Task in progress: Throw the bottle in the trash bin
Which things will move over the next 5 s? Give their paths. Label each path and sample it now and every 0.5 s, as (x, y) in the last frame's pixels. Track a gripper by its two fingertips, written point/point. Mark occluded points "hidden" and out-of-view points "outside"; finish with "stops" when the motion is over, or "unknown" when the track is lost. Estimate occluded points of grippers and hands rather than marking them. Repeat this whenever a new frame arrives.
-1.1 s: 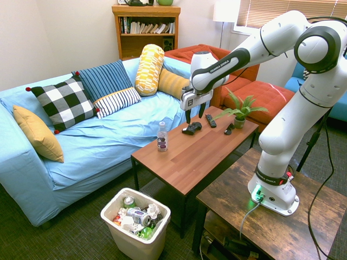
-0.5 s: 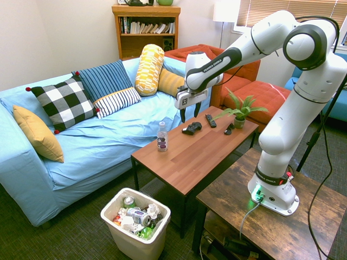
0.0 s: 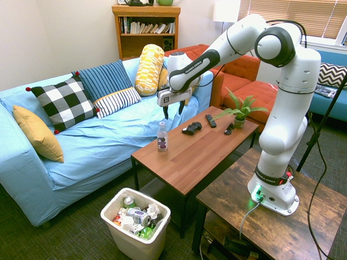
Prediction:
clear plastic bottle with purple label: (162, 138) (162, 138) (162, 138) (162, 138) (162, 138) (160, 135) (143, 153) (140, 181) (145, 201) (137, 204) (124, 201)
robot gripper: (166, 119)/(180, 114) (160, 122)/(173, 118) (159, 126)/(171, 121) (159, 129)/(171, 124) (159, 128)/(166, 125) (157, 125)/(163, 123) (139, 145)/(144, 140) (132, 172)/(137, 166) (134, 193)/(139, 187) (129, 199)/(134, 192) (118, 203)/(126, 195)

